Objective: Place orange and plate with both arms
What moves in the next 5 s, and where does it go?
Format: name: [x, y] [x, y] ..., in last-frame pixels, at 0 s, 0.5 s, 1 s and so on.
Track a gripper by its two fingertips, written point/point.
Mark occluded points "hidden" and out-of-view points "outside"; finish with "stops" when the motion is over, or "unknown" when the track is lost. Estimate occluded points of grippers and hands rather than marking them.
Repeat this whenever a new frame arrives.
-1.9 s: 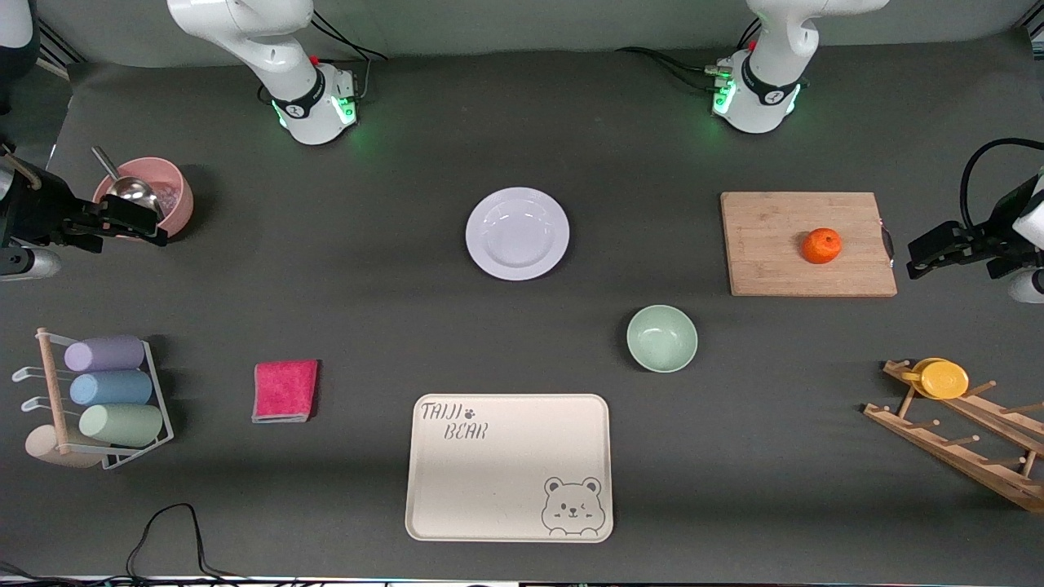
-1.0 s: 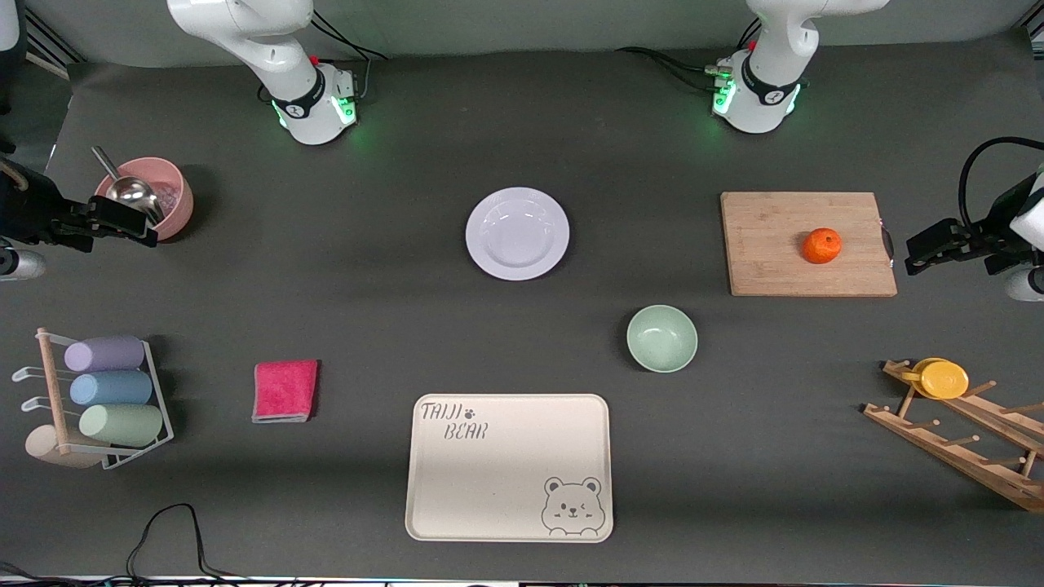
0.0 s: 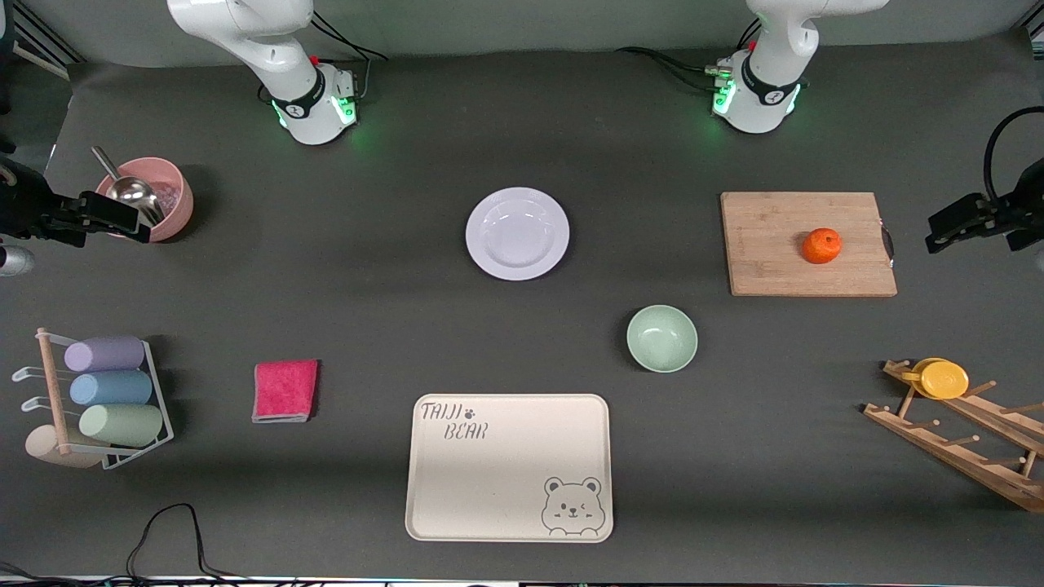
robot's left gripper: [933, 246]/[1009, 244] [948, 199]/[1023, 195] [937, 157]/[1005, 153] [919, 132]/[981, 128] [877, 172]/[932, 169] [844, 210]/[894, 207] [821, 229]/[867, 226] [808, 236]/[852, 236] [808, 239]/[851, 243] stops
robot's right gripper: [87, 241]/[146, 237] [89, 240]/[148, 236] [92, 240]/[151, 236] [94, 232]/[153, 228] [91, 231]/[150, 228] [94, 255]/[152, 253] [146, 278]/[194, 273] [202, 271]/[243, 263] [228, 267]/[266, 257] [250, 268]/[280, 258] [287, 266]/[312, 250]

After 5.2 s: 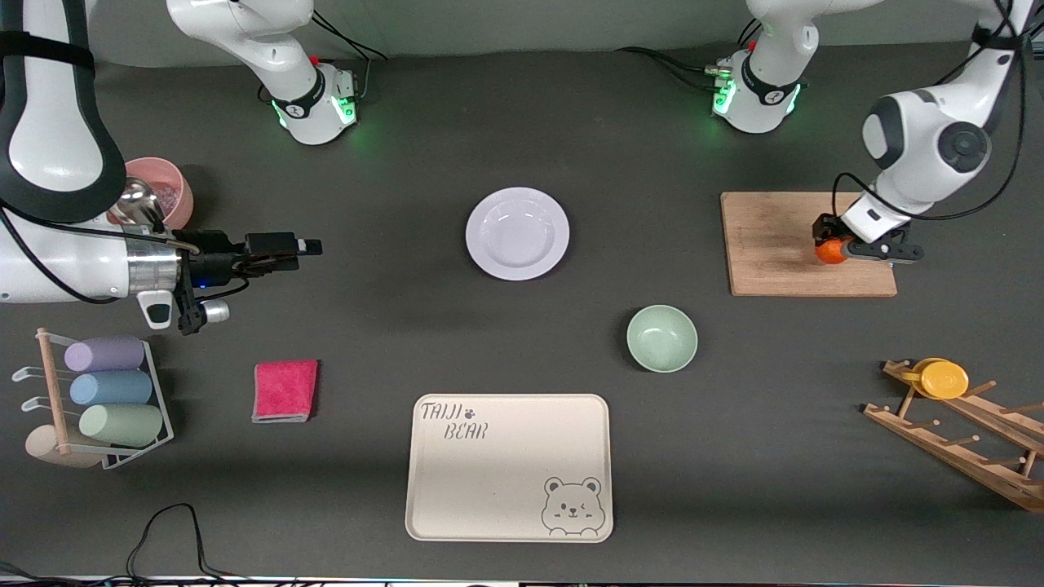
orange: [834, 248] [883, 230] [756, 238] [607, 227] [544, 225] [525, 226] [525, 230] stops
robot's left gripper: [819, 242]/[850, 245] [866, 221]/[904, 224] [736, 232]/[774, 230] [581, 223]/[616, 218] [518, 220]/[549, 212] [505, 219]/[534, 211] [500, 217]/[528, 210] [498, 229]/[536, 220] [500, 229]/[542, 218] [562, 229]/[612, 218] [734, 253]/[791, 237]
robot's right gripper: [298, 263]/[320, 248] [303, 253]/[318, 245] [302, 253]/[315, 247] [342, 248]/[353, 240] [376, 235]/[380, 222] [391, 231]/[392, 214] [396, 231]/[397, 215] [408, 236]/[409, 220] [422, 242]/[426, 225] [441, 247]/[445, 232] [455, 249]/[460, 232]

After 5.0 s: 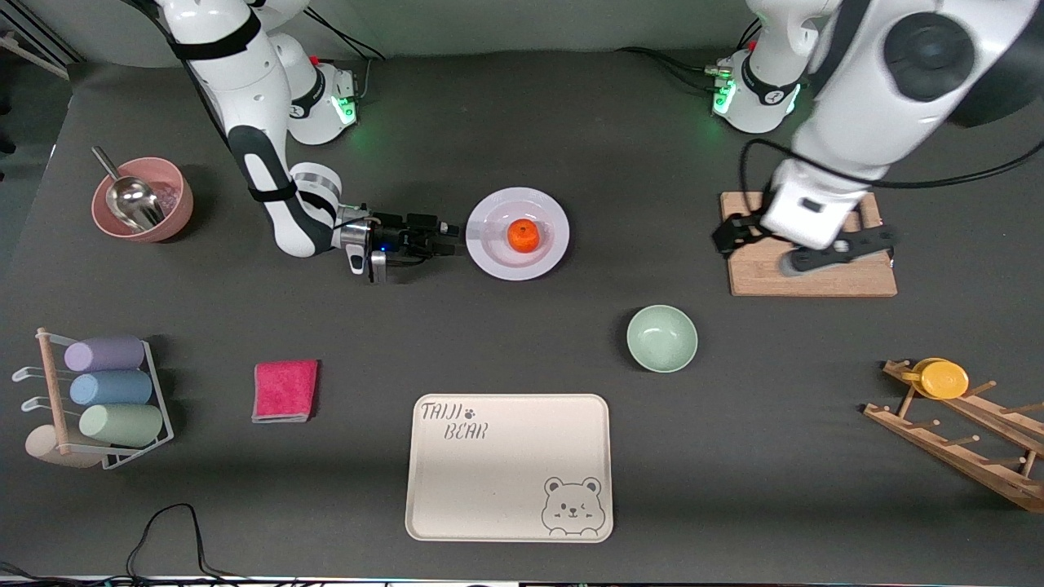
orange: [524, 236] [524, 236] [524, 236] [525, 234] [527, 231] [528, 229] [524, 261] [519, 293] [513, 331] [510, 382] [507, 432]
pale lavender plate: [517, 233] [517, 233] [517, 233] [518, 232] [519, 232] [520, 233] [515, 265] [511, 297] [505, 336] [500, 387] [497, 435]
robot's left gripper: [723, 252]/[780, 236] [800, 265]/[856, 246] [872, 271]/[934, 257] [910, 252]/[980, 247] [901, 240]/[971, 236] stops
robot's right gripper: [454, 249]/[459, 232] [465, 249]/[470, 231] [477, 246]/[481, 231] [481, 244]/[483, 236] [482, 241]/[482, 241] [483, 241]/[483, 240] [489, 247]/[489, 247] [480, 285]/[480, 285] [457, 346]/[457, 346] [452, 398]/[452, 398] [449, 445]/[449, 445]

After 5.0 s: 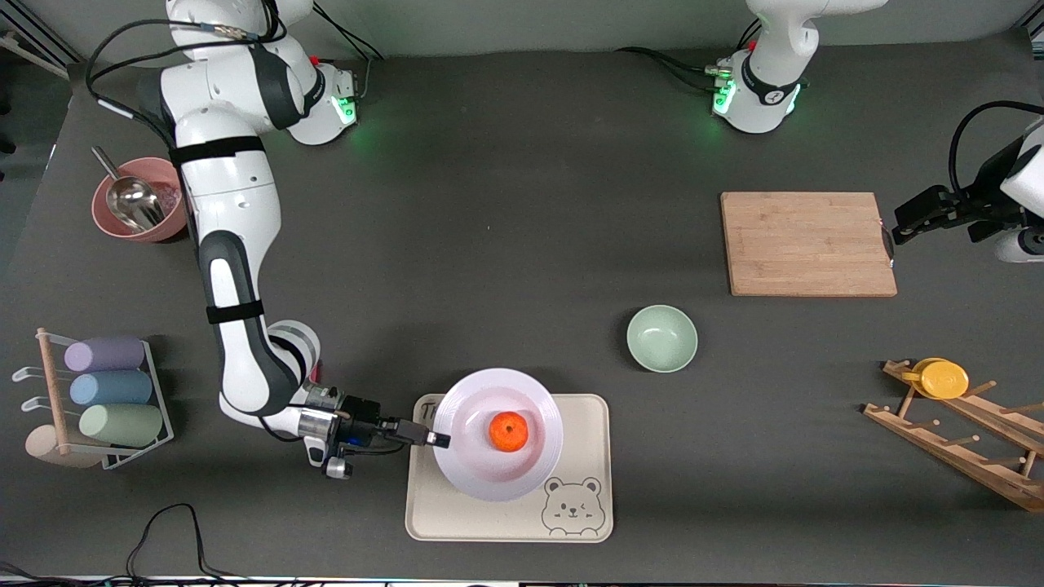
orange: [507, 430] [509, 450] [514, 457] stops
pale lavender plate: [498, 434] [500, 451] [506, 459] stops
robot's right gripper: [449, 442]/[449, 442] [456, 459]/[456, 458] [459, 463]/[459, 463] [457, 464]/[460, 463] [450, 465]/[456, 462] [438, 470]/[448, 463] [397, 474]/[418, 462] [348, 438]/[380, 422] [298, 387]/[337, 370] [248, 328]/[296, 315] [203, 270]/[257, 262]

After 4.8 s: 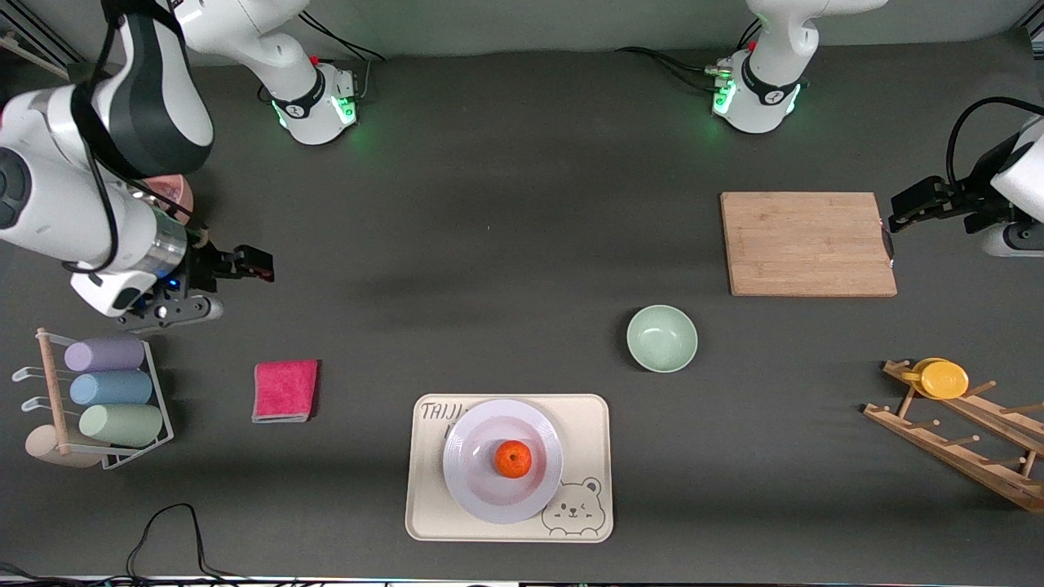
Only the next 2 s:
robot's right gripper: [219, 288]/[271, 279] [191, 257]/[245, 250] [162, 243]/[217, 238] [137, 242]/[193, 239] [121, 230]/[177, 227]

